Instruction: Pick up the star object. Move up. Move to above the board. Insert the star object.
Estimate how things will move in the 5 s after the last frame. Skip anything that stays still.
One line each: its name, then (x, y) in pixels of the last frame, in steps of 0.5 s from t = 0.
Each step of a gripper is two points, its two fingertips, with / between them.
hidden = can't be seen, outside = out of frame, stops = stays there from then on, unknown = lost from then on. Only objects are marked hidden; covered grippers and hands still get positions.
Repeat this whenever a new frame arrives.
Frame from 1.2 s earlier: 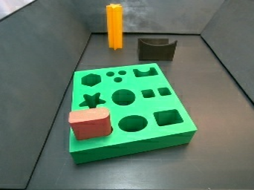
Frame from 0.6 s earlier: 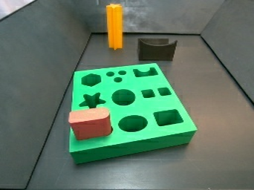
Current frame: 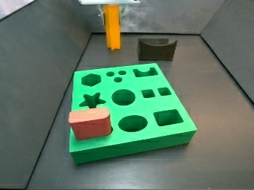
orange star peg: (113, 27) (112, 25) (112, 21) (111, 13) (108, 5) (108, 2) (107, 1) (107, 1) (110, 2) (114, 3) (106, 6)
gripper: (118, 25)/(108, 25) (117, 24)/(107, 24) (118, 21)/(108, 21) (117, 6)/(106, 6) outside outside outside outside outside outside outside

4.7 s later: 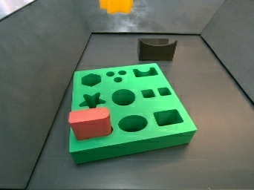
orange star peg: (116, 3) (100, 8) (82, 17) (75, 33) (72, 41) (74, 51) (77, 59) (80, 66) (84, 69) (87, 72) (79, 78)
green shape board: (129, 110) (129, 110) (129, 110) (129, 110) (129, 110) (129, 110) (129, 110) (129, 110) (128, 109) (128, 108) (122, 111)
red rounded block: (91, 123) (91, 123) (91, 123) (91, 123) (91, 123) (91, 123) (91, 123) (91, 123) (90, 122) (89, 119) (81, 122)
gripper: outside outside (90, 2)/outside (84, 30)/(66, 26) (82, 37)/(67, 31) (81, 53)/(66, 47) (85, 61)/(71, 55) (87, 68)/(74, 61) (91, 69)/(78, 62) (94, 72)/(81, 65) (94, 74)/(81, 67)

